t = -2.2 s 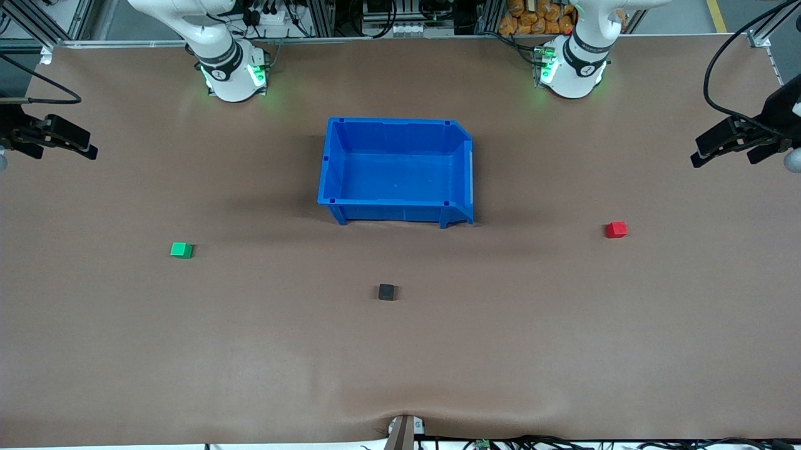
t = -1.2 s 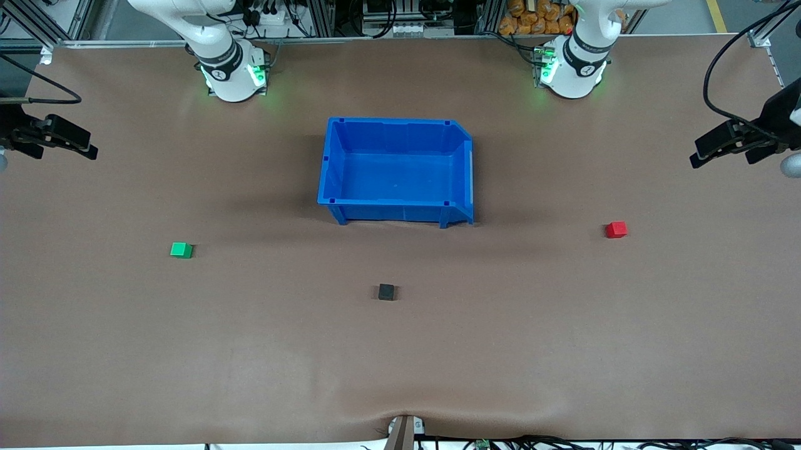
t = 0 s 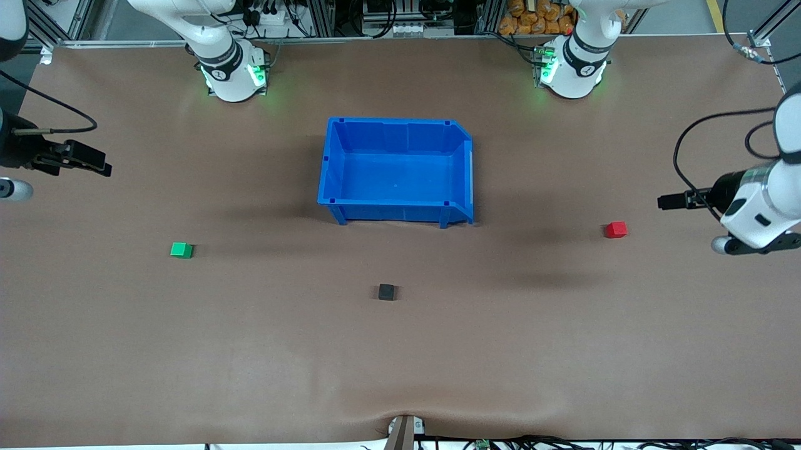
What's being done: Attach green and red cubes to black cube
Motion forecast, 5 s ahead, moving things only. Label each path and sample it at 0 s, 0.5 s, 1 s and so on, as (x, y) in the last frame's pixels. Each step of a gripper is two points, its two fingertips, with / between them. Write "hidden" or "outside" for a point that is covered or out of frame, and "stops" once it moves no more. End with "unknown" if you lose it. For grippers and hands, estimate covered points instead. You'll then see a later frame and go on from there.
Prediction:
red cube: (616, 230) (616, 230) (616, 230) (616, 230) (616, 230) (616, 230) (616, 230) (616, 230) (604, 242) (586, 259) (569, 276)
robot's left gripper: (662, 207)/(704, 202) (646, 223)/(685, 219) (636, 231)/(674, 228) (609, 230)/(645, 228) (609, 231)/(643, 231) (606, 231)/(637, 232) (608, 230)/(629, 231) (608, 230)/(627, 231) (609, 231)/(623, 232) (595, 258)/(607, 254) (569, 284)/(579, 275)
robot's right gripper: (62, 172)/(110, 172) (73, 188)/(118, 188) (86, 199)/(130, 200) (112, 223)/(151, 225) (132, 244)/(167, 244) (151, 250)/(183, 251) (157, 253)/(189, 253) (164, 251)/(195, 251) (167, 248)/(197, 248) (167, 248)/(198, 248) (179, 245)/(192, 245)

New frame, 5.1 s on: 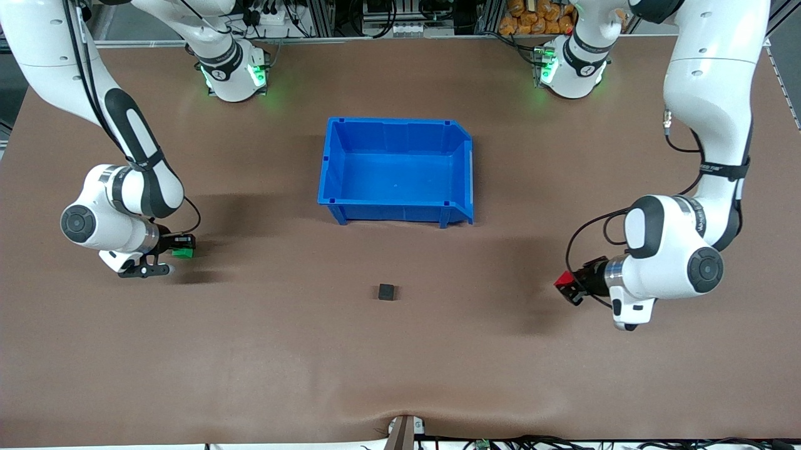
green cube: (182, 250) (172, 263) (185, 286) (191, 298) (211, 297) (229, 295) (231, 292) (244, 291) (270, 294) (296, 298) (318, 299)
red cube: (564, 281) (534, 293) (486, 305) (430, 295) (423, 295) (414, 294) (404, 291) stops
robot's left gripper: (559, 287)/(568, 277) (530, 299)/(536, 287) (482, 312)/(485, 298) (420, 298)/(421, 284) (415, 299)/(417, 285) (412, 300)/(414, 287) (400, 295)/(402, 282) (401, 296)/(403, 283) (402, 297)/(403, 283) (406, 303)/(406, 279) (405, 306)/(405, 276)
robot's right gripper: (179, 246)/(192, 245) (163, 262)/(176, 256) (179, 289)/(190, 276) (183, 307)/(191, 291) (221, 315)/(226, 299) (224, 313)/(228, 297) (226, 302)/(230, 287) (233, 301)/(237, 285) (267, 302)/(271, 287) (287, 304)/(292, 289) (310, 310)/(314, 295)

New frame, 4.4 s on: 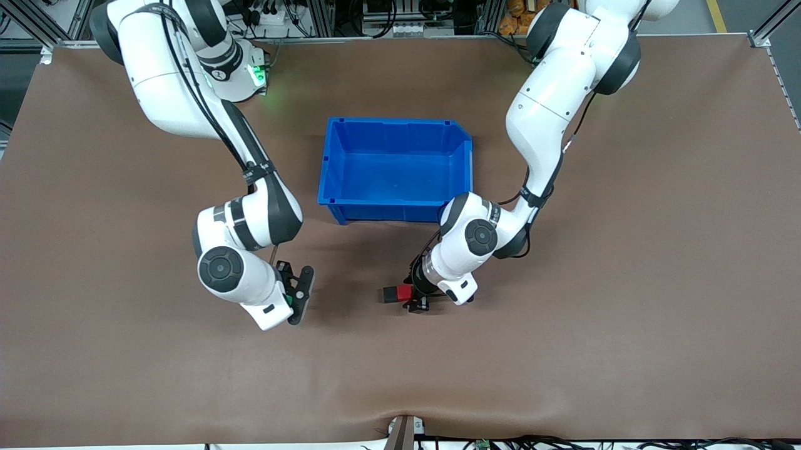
green cube: (293, 297) (317, 299) (329, 300) hidden hidden hidden hidden hidden hidden (377, 294) (377, 294)
robot's left gripper: (406, 303)/(406, 280) (405, 305)/(406, 276) (412, 312)/(412, 279) (452, 321)/(459, 287) (500, 321)/(516, 288) (555, 302)/(584, 274) (646, 277)/(683, 252) (651, 243)/(702, 242) (656, 241)/(708, 243) (696, 216)/(749, 217) (675, 177)/(727, 178)
robot's right gripper: (285, 304)/(290, 289) (307, 310)/(312, 295) (319, 312)/(323, 297) (340, 307)/(344, 293) (357, 297)/(362, 284) (364, 298)/(368, 284) (367, 302)/(371, 289) (369, 308)/(376, 282) (363, 314)/(372, 282) (303, 315)/(326, 282) (192, 304)/(228, 273)

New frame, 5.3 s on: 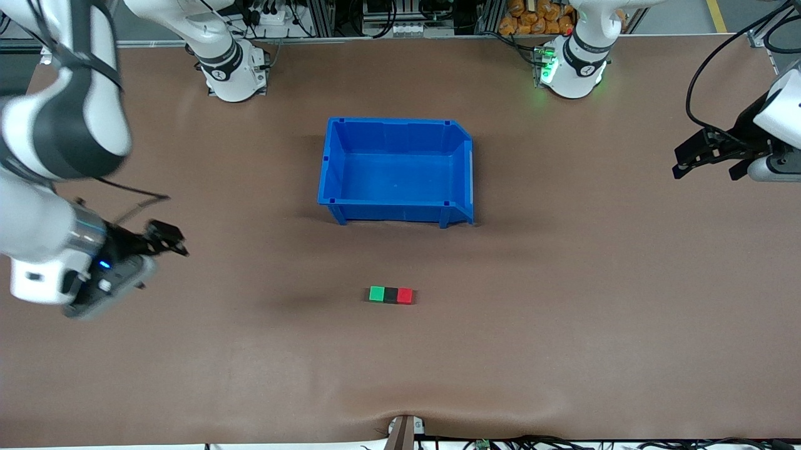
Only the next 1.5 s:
robot's left gripper: (680, 181)/(732, 181) (684, 184)/(736, 184) (696, 188)/(747, 186) (696, 187)/(747, 185)
robot's right gripper: (143, 281)/(183, 251) (87, 226)/(131, 201) (50, 186)/(99, 173) (44, 149)/(93, 150)

